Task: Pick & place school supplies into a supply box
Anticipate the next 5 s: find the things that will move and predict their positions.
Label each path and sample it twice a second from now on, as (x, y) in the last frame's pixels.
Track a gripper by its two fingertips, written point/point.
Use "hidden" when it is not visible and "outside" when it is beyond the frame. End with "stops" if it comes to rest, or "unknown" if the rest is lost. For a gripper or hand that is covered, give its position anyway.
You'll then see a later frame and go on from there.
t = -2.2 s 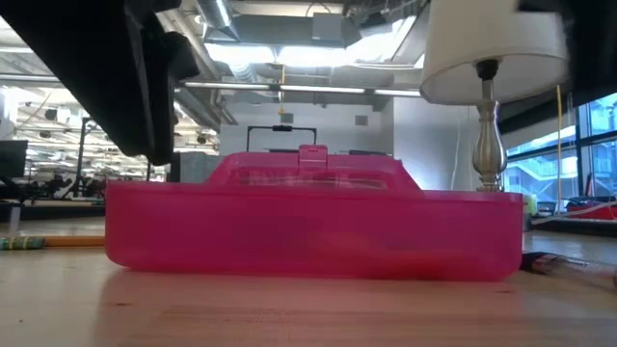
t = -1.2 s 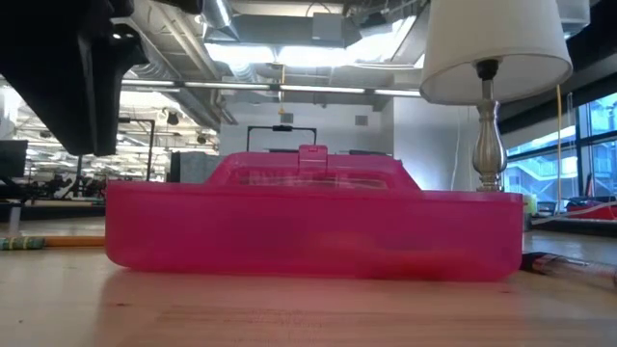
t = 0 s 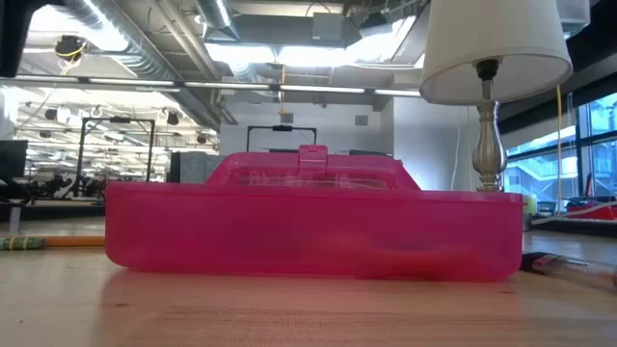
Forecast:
orange pencil: (64, 241) (64, 241) (64, 241) (64, 241) (65, 240) (63, 226) (61, 208) (58, 191) (147, 183) (236, 176) (305, 173)
teal pencil: (19, 243) (19, 243) (19, 243) (19, 243) (22, 242) (26, 248) (29, 256) (33, 264) stops
robot's left gripper: outside outside outside outside outside outside outside outside (34, 82)/(32, 80) (170, 106)/(169, 104) (191, 201)/(191, 200)

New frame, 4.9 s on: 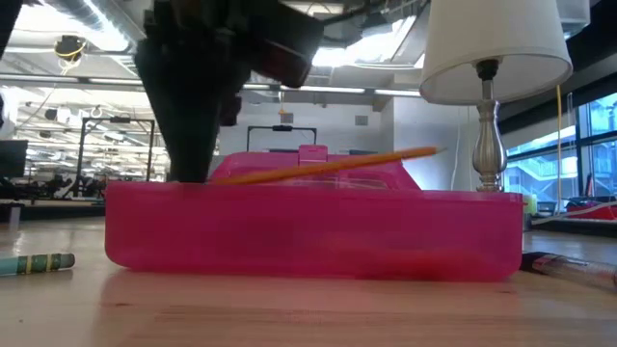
orange pencil: (307, 170) (302, 182) (307, 187) hidden hidden hidden hidden hidden hidden hidden hidden
robot's left gripper: (193, 193)/(193, 192) (189, 200)/(189, 200) (195, 201)/(195, 199) (195, 201)/(195, 198) (197, 190)/(195, 184) (228, 59)/(216, 48) outside (171, 20)/outside (187, 25)/outside (195, 29)/(177, 2) (197, 31)/(180, 4)

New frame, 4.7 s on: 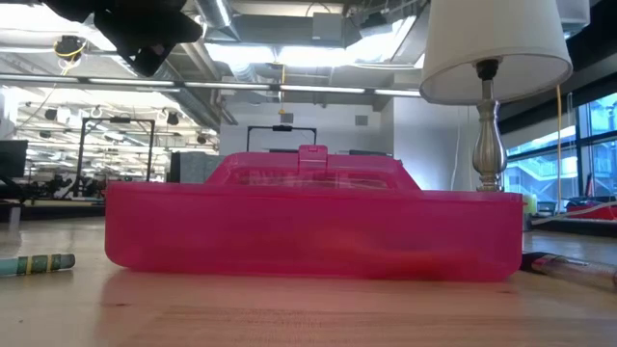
black pen: hidden hidden hidden (351, 90) (341, 176) (341, 185) (341, 189) hidden hidden hidden hidden
robot's left gripper: (197, 30)/(180, 4) (197, 30)/(180, 4) (188, 26)/outside (177, 20)/outside (175, 22)/outside (175, 22)/outside (175, 22)/outside (175, 22)/outside (166, 17)/outside stops
robot's right gripper: outside outside (615, 19)/(613, 31) (397, 72)/(399, 80) (397, 207)/(399, 209) (406, 212)/(407, 213) (406, 211)/(407, 213) (468, 145)/(467, 155) outside outside outside

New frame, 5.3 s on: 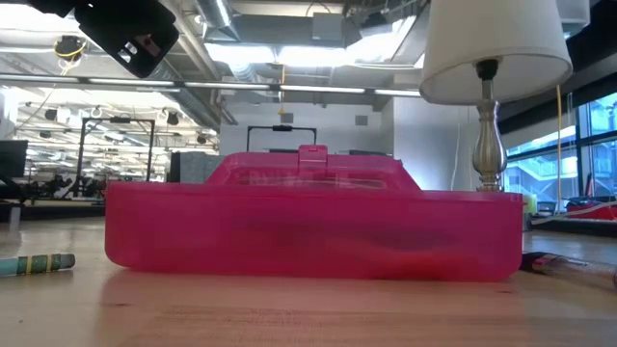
black pen: hidden (613, 248) (609, 249) (604, 249) (600, 234) (578, 142) (521, 110) (449, 147) (378, 184) (345, 213) (339, 236)
robot's right gripper: outside outside outside outside outside outside (516, 58)/(516, 66) (388, 116)/(392, 121) (403, 215)/(405, 214) (409, 220)/(411, 219) (435, 222)/(435, 219)

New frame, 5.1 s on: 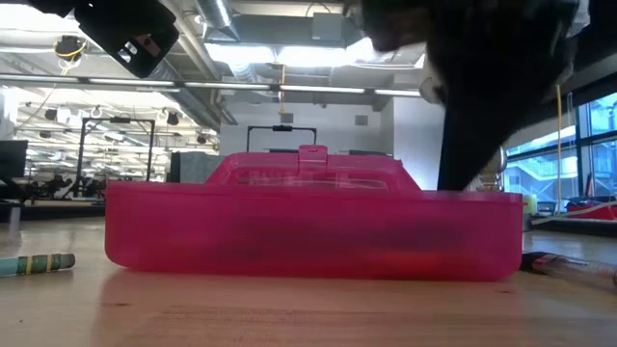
robot's right gripper: (448, 199)/(449, 198) (539, 159)/(534, 159) (543, 162)/(541, 161) (522, 156)/(528, 157) (564, 155)/(568, 148) (597, 142)/(595, 127) (589, 160)/(588, 144) (587, 97)/(592, 133) (534, 197)/(549, 215) (515, 209)/(530, 224) (515, 253)/(531, 260)

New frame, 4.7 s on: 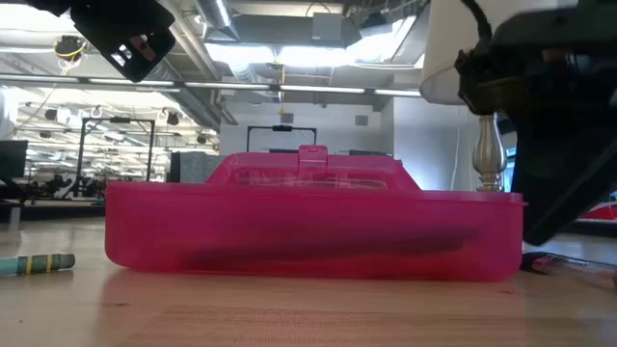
robot's right gripper: (512, 232)/(528, 243) (513, 261)/(528, 267) (515, 263)/(531, 269) (533, 272)/(544, 274) (547, 277)/(551, 277) (548, 278)/(546, 275) (548, 278)/(540, 274) (541, 276)/(535, 272) (539, 260)/(530, 256) (539, 289)/(525, 278) (544, 290)/(538, 285)

